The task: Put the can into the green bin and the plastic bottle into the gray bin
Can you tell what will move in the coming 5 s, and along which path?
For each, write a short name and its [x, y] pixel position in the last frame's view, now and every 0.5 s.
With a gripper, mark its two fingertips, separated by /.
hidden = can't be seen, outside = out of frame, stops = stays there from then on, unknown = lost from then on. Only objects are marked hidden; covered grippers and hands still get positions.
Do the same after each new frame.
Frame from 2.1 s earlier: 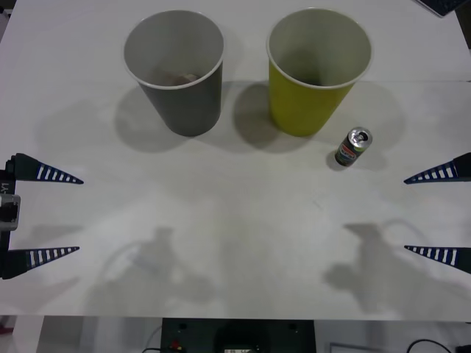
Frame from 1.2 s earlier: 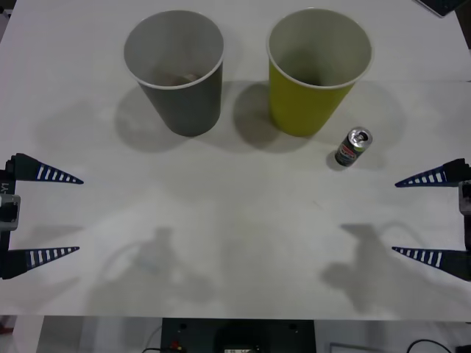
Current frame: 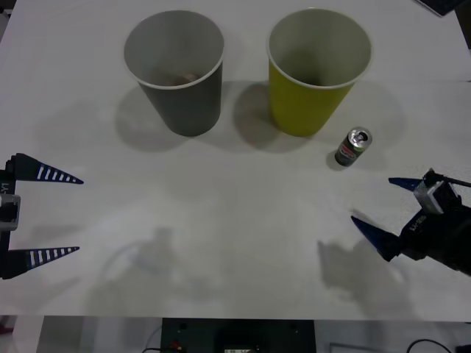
robot's right gripper: [355, 217]/[390, 182] [351, 203]/[395, 185] [348, 191]/[391, 180] [345, 178]/[387, 170] [342, 164]/[383, 159] [336, 152]/[377, 149] [331, 143]/[371, 142] [329, 137]/[368, 136] [342, 135]/[352, 135] [344, 133]/[347, 133] [347, 134]/[350, 133]

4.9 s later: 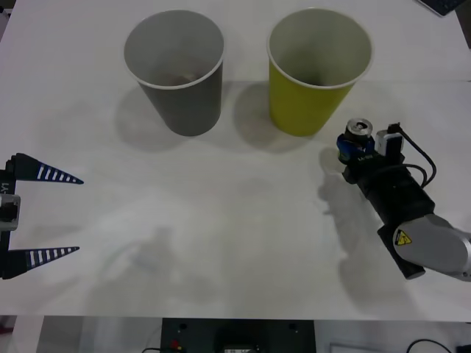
black soda can: [354, 140] [362, 143] [381, 145] [406, 143] [433, 116] [436, 75] [405, 47] [369, 29] [340, 26] [314, 74] [306, 93]
robot's right gripper: [346, 133]/[349, 132] [351, 139]/[354, 137] [367, 148]/[369, 146] [392, 142]/[394, 140] [417, 115]/[420, 113] [416, 79]/[419, 77] [386, 45]/[390, 43] [353, 33]/[356, 31] [325, 27]/[328, 24] [312, 39]/[342, 17] [331, 23]/outside

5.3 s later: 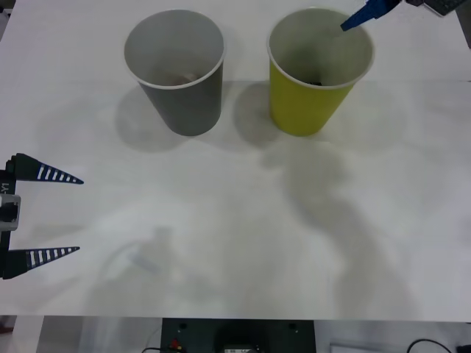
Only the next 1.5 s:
robot's right gripper: [348, 21]/outside [381, 65]/[409, 21] [407, 144]/[421, 88] [423, 207]/[423, 147]

